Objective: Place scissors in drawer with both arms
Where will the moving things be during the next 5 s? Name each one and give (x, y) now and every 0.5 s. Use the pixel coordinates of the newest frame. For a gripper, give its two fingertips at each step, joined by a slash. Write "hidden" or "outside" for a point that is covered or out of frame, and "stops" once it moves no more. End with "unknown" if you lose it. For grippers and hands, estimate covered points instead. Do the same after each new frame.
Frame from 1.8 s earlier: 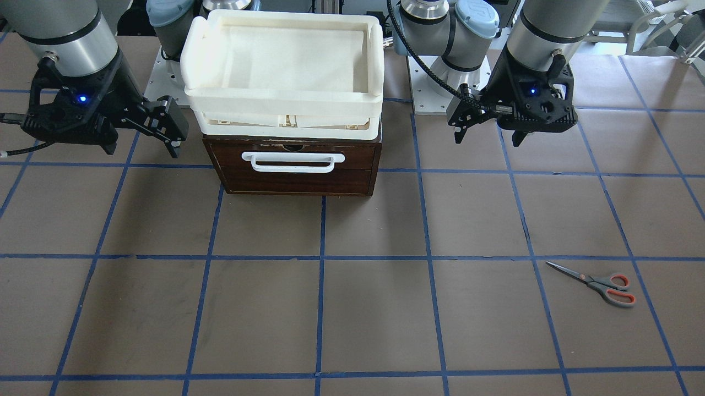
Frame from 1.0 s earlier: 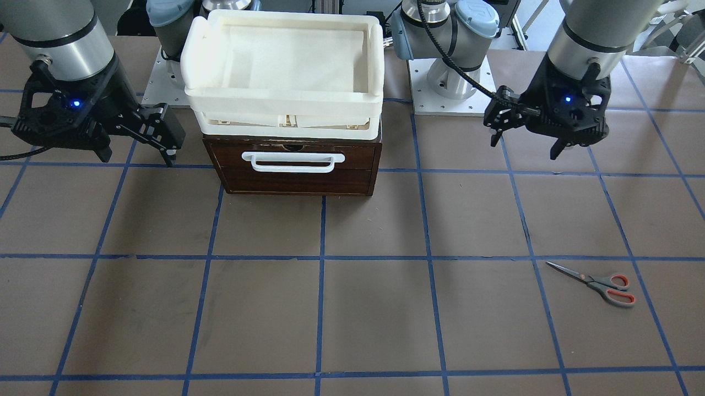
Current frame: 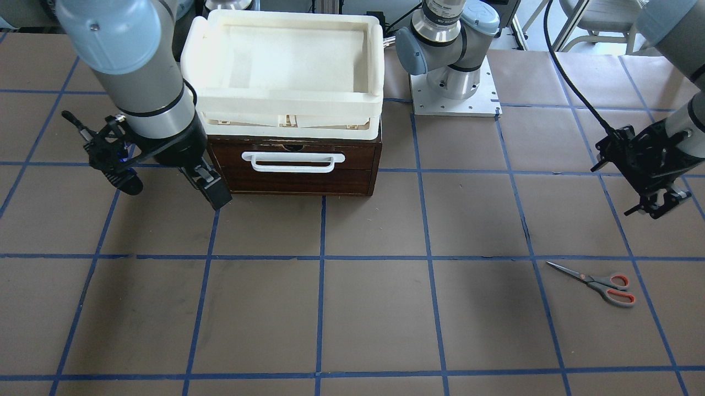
scissors with orange-grey handles: (600, 284) (600, 284) (600, 284) (600, 284) (600, 284) (600, 284) (600, 284) (603, 283) (612, 279) (583, 254) (551, 228)
robot's left gripper: (625, 212)/(594, 173) (634, 266)/(622, 225) (625, 293)/(627, 259) (603, 290)/(609, 261) (597, 291)/(600, 262) (593, 294)/(594, 266) (591, 294)/(592, 270) (593, 288)/(593, 276) (602, 286)/(602, 274) (599, 263)/(597, 249) (554, 234)/(550, 219)
robot's right gripper: (217, 205)/(186, 169) (250, 223)/(223, 186) (279, 233)/(267, 192) (287, 222)/(281, 180) (290, 215)/(290, 173) (289, 209)/(290, 167) (287, 205)/(289, 163) (288, 207)/(289, 166) (289, 208)/(289, 167) (289, 210)/(290, 169) (290, 205)/(291, 162)

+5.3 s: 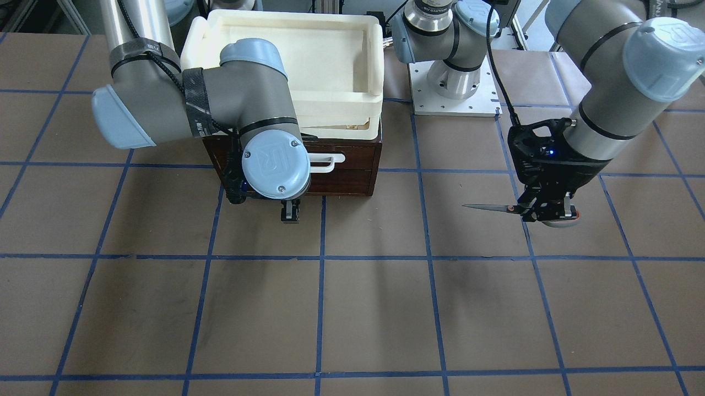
scissors with orange-grey handles: (531, 212) (519, 205) (506, 198) (497, 192) stops
wooden drawer with white handle: (293, 150) (293, 150) (293, 150) (293, 150) (293, 151) (293, 152) (293, 156) (292, 160) (291, 164) (290, 169) (290, 174)
robot's left gripper: (525, 220)/(520, 205) (495, 205)/(490, 190) (493, 202)/(487, 187) (492, 200)/(486, 185) stops
robot's right gripper: (291, 201)/(293, 159) (291, 197)/(292, 155) (291, 199)/(292, 158) (291, 200)/(292, 159) (292, 203)/(292, 162) (294, 212)/(294, 172) (296, 222)/(294, 182) (294, 230)/(290, 189) (294, 237)/(288, 196) (294, 245)/(286, 203) (295, 251)/(285, 210)

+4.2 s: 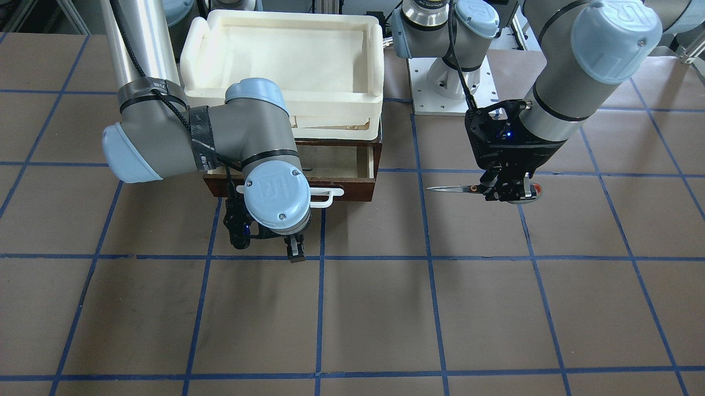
scissors with orange-grey handles: (495, 190) (495, 190) (495, 190) (495, 190) (495, 190) (494, 190) (493, 189) (492, 188) (490, 187) (487, 187) (443, 189)
wooden drawer with white handle: (291, 166) (290, 171) (289, 175) (289, 180) (288, 185) (287, 188) (287, 191) stops
robot's left gripper: (489, 199)/(484, 183) (489, 198)/(484, 182) (488, 198)/(483, 183) (489, 199)/(484, 183) (489, 199)/(484, 183) (488, 198)/(483, 183) (487, 197)/(482, 182) (487, 196)/(482, 181) (486, 195)/(481, 180) (485, 196)/(480, 181) (417, 183)/(416, 167)
robot's right gripper: (294, 241)/(288, 199) (294, 247)/(286, 205) (294, 255)/(284, 213) (291, 264)/(280, 222) (290, 271)/(278, 229) (290, 279)/(278, 236) (290, 284)/(278, 241) (291, 287)/(278, 244) (287, 289)/(274, 246) (271, 279)/(252, 234) (218, 253)/(178, 217)

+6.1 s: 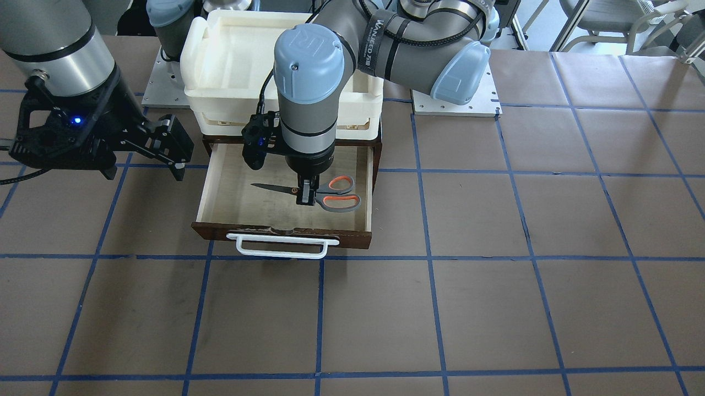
robot's left gripper: (309, 201)/(311, 186) (303, 200)/(304, 186) (303, 197)/(305, 183) (305, 196)/(306, 182) (305, 195)/(307, 180) (302, 196)/(304, 169) (312, 188)/(311, 160) (407, 175)/(385, 144) (490, 150)/(444, 120) (497, 132)/(443, 117) (495, 130)/(443, 123)
robot's right gripper: (180, 177)/(118, 175) (189, 158)/(127, 160) (189, 156)/(127, 158) (190, 157)/(128, 160) (190, 158)/(128, 160) (190, 156)/(128, 158) (192, 150)/(130, 152) (192, 147)/(131, 148) stops

